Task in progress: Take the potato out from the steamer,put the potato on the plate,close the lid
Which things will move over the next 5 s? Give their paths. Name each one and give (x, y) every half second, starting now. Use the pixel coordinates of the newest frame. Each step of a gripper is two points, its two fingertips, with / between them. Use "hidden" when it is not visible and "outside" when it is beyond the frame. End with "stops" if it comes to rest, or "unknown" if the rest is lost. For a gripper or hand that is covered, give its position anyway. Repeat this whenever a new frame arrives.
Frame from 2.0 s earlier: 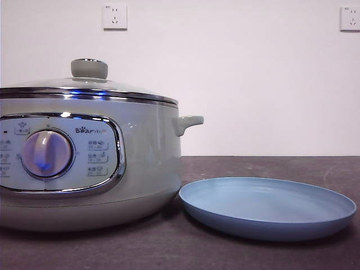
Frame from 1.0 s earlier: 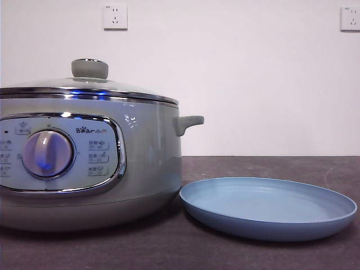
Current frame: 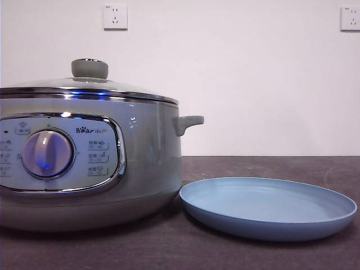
glass lid with gray knob: (88, 87) (88, 87) (88, 87) (88, 87) (88, 85) (85, 59) (79, 0) hidden hidden hidden hidden
left gripper: outside outside (80, 64)/(109, 56) (77, 74)/(108, 70) (80, 77)/(106, 76) (81, 73)/(107, 72) outside outside outside outside outside
right gripper: outside outside outside outside outside outside outside outside (94, 26)/(133, 45) (86, 109)/(126, 115) (88, 131)/(123, 132)

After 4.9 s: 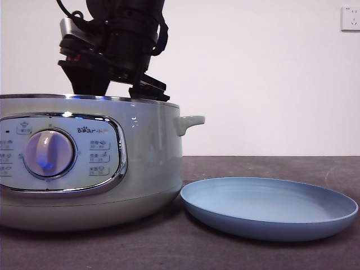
glass lid with gray knob: hidden hidden hidden hidden hidden hidden hidden (94, 0) (89, 39) (87, 75) (91, 82)
orange-brown potato: hidden hidden hidden (254, 16) (247, 99) (251, 176) (257, 191) stops
left gripper: outside outside outside outside outside outside outside outside (82, 28)/(110, 26) (81, 65)/(108, 63) (84, 73)/(110, 71)
right gripper: (87, 136)/(124, 138) (90, 119)/(118, 118) outside (233, 3)/(272, 2) (223, 87)/(254, 86) (224, 164)/(253, 162) (223, 136)/(258, 141) outside outside outside outside

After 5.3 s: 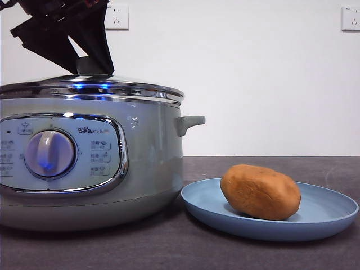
left gripper: (85, 76)/(112, 74) (78, 79)/(105, 78) (78, 78)/(106, 76) (85, 55)/(123, 48) outside outside outside outside outside outside outside

